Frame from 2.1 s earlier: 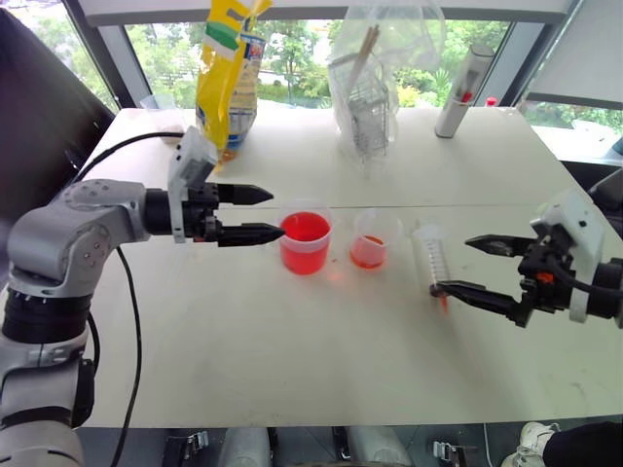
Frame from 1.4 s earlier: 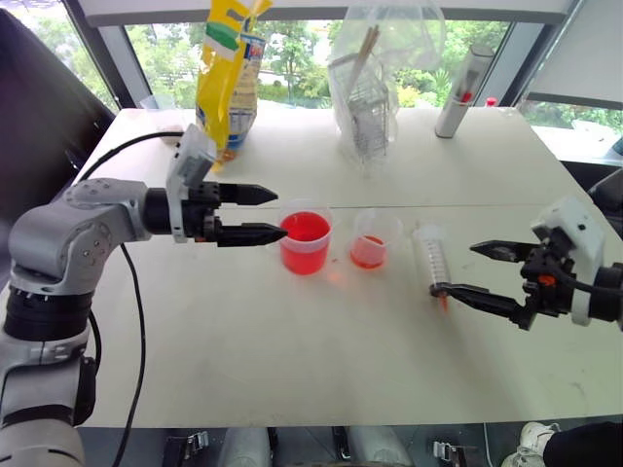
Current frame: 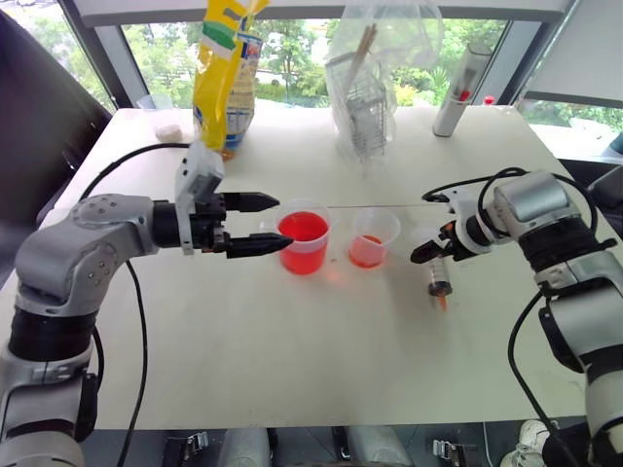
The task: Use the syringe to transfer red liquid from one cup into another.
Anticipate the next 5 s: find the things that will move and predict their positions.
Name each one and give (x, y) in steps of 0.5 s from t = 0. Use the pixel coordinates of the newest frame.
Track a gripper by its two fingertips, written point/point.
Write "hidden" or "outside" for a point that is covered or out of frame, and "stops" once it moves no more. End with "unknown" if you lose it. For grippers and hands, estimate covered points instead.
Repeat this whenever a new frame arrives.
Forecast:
clear syringe with orange tip: (433, 263) (449, 253) (425, 85) (320, 131) (306, 184) (305, 190) (304, 189) (303, 187) (303, 182) stops
left gripper: (280, 202)/(294, 240) (278, 181)/(294, 218) (274, 122)/(289, 156) (280, 105)/(292, 140) (295, 118)/(308, 154) (307, 132)/(316, 156) (308, 134)/(314, 148) (310, 134)/(313, 141) (311, 126)/(314, 133) (311, 123)/(314, 130) (305, 112)/(311, 125)
right gripper: (410, 259)/(420, 252) (422, 245)/(431, 237) (400, 83)/(429, 70) (297, 132)/(325, 119) (288, 185)/(313, 173) (286, 193)/(311, 179) stops

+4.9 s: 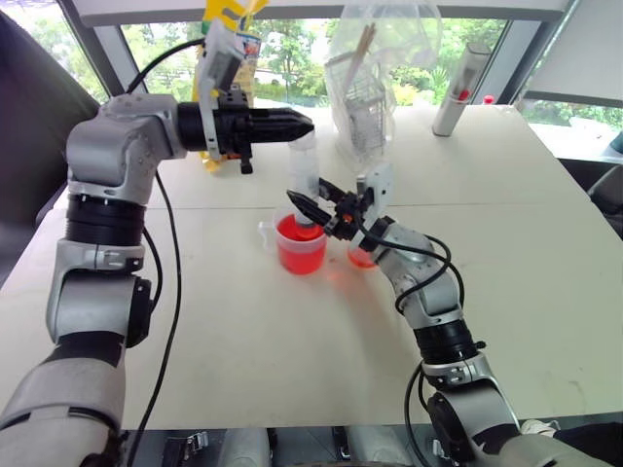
clear syringe with orange tip: (304, 178) (295, 180) (332, 140) (377, 155) (392, 164) (389, 169) (386, 174) (385, 175) (388, 174) (410, 186) (430, 208)
left gripper: (311, 120)/(314, 127) (277, 80)/(296, 114) (263, 114)/(281, 142) (325, 94)/(341, 127) (391, 78)/(408, 115) (413, 99)/(420, 114) (410, 116)/(413, 123) (405, 125)/(408, 133) (408, 124)/(412, 137) (369, 131)/(383, 159) (330, 145)/(346, 176)
right gripper: (286, 191)/(312, 177) (276, 192)/(304, 176) (311, 143)/(340, 132) (355, 160)/(384, 150) (368, 171)/(398, 162) (365, 177)/(396, 167) (363, 183)/(393, 173) (360, 181)/(391, 171) (365, 177)/(395, 167) (389, 187)/(414, 178) (410, 206)/(429, 198)

